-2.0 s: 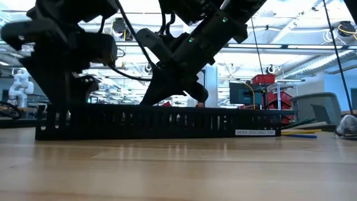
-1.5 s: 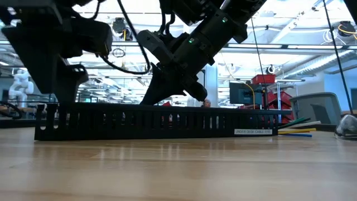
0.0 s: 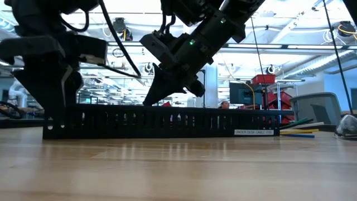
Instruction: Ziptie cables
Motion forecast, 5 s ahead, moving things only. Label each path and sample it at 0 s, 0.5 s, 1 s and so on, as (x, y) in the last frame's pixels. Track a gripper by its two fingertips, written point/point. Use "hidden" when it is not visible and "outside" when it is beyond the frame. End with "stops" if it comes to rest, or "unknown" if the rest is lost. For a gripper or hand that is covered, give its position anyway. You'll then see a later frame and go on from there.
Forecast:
black slotted cable tray: (167, 122) (167, 122) (168, 120) (171, 119) (175, 119) (176, 120) (172, 122) stops
long black tray lid: (183, 109) (183, 109) (184, 108) (186, 108) (190, 108) (192, 110) (188, 110) (185, 111) (182, 111) stops
multicolored cable bundle: (216, 127) (216, 127) (217, 126) (219, 126) (224, 126) (226, 127) (223, 128) stops
robot's left gripper: (72, 123)/(61, 124) (73, 128)/(62, 131) (70, 127)/(59, 128) (74, 124)/(63, 125) (85, 122)/(77, 124) (84, 123)/(72, 125) (81, 125)/(70, 127) (84, 124)/(74, 126) (82, 124)/(71, 127) (79, 125)/(67, 128) (78, 126)/(66, 128)
robot's right gripper: (146, 103)/(146, 103) (147, 80)/(147, 80) (158, 67)/(158, 67) (184, 86)/(184, 86) (176, 96)/(176, 96) (190, 101)/(190, 101) (163, 123)/(163, 123) (136, 98)/(136, 98) (193, 79)/(193, 79) (200, 114)/(200, 114) (171, 120)/(171, 120)

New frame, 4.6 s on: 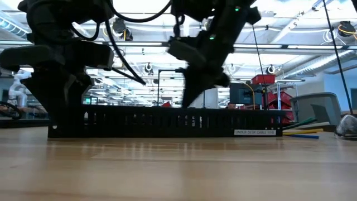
black slotted cable tray: (168, 122) (171, 122) (172, 123) (175, 123) stops
multicolored cable bundle: (219, 128) (222, 128) (229, 129) (235, 129) (235, 129) (235, 129) (235, 129) (238, 129) stops
robot's left gripper: (78, 126)/(66, 128) (78, 126)/(66, 128) (79, 126)/(63, 128) (79, 113)/(63, 109) (80, 92)/(63, 82) (53, 98)/(44, 95) (52, 113)/(52, 113) (51, 138)/(51, 138) (52, 144)/(52, 144) stops
robot's right gripper: (190, 122)/(190, 122) (169, 111)/(169, 111) (182, 84)/(182, 84) (182, 84)/(182, 84) (184, 83)/(184, 83) (214, 81)/(214, 81) (237, 66)/(237, 66) (258, 66)/(258, 66) (300, 82)/(300, 82) (310, 118)/(310, 118) (305, 118)/(305, 118)

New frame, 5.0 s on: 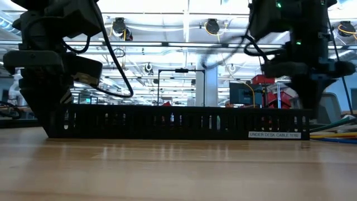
robot's left gripper: (51, 145)/(51, 145) (50, 145)/(50, 145) (36, 109)/(35, 109) (93, 36)/(95, 28) (87, 45)/(81, 32) (103, 43)/(103, 41) (100, 27)/(100, 27) (64, 65)/(64, 65) (82, 71)/(82, 71) (87, 69)/(87, 69) (86, 80)/(86, 80)
robot's right gripper: (305, 118)/(305, 118) (299, 119)/(299, 119) (317, 116)/(317, 116) (287, 92)/(287, 92) (274, 60)/(273, 62) (281, 64)/(281, 65) (262, 7)/(262, 7) outside (301, 17)/(301, 17) (312, 0)/(312, 0) (282, 73)/(282, 73)

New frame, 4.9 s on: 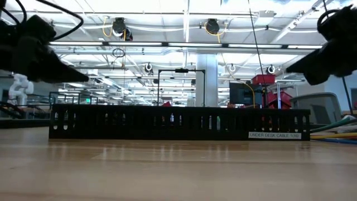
robot's left gripper: (87, 76)/(87, 76) (78, 103)/(78, 103) (62, 123)/(62, 123) (49, 131)/(49, 131) (51, 136)/(51, 136) (56, 111)/(56, 111) (78, 43)/(78, 43) (94, 43)/(94, 43) (95, 47)/(95, 47) (91, 40)/(91, 40) (85, 44)/(85, 44)
robot's right gripper: (290, 66)/(290, 66) (278, 96)/(278, 96) (292, 37)/(292, 37) (317, 103)/(317, 103) (314, 104)/(314, 104) (312, 98)/(312, 98) (280, 58)/(280, 58) (275, 53)/(275, 53) stops

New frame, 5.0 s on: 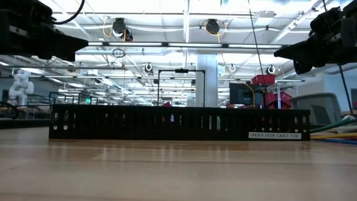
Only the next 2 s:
robot's right gripper: (275, 55)/(275, 55) (275, 55)/(275, 55) (276, 52)/(276, 52) (278, 48)/(278, 48) (278, 48)/(278, 48)

